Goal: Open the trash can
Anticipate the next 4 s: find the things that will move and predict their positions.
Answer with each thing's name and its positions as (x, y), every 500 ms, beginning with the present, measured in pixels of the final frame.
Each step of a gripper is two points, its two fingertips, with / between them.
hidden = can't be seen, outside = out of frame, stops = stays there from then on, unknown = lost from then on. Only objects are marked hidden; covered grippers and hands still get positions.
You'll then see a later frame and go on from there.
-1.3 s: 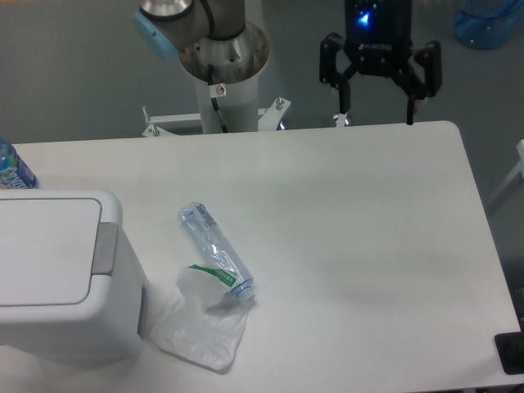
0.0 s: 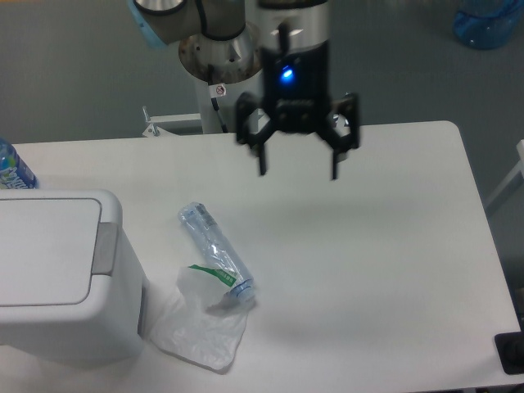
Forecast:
gripper: (338, 172)/(270, 170) (254, 209)/(186, 207) (202, 242)/(133, 239) (180, 253)/(112, 248) (174, 254)/(107, 250) (172, 259)/(105, 254) (172, 259)/(106, 255) (173, 261)/(107, 256) (221, 247)/(148, 248)

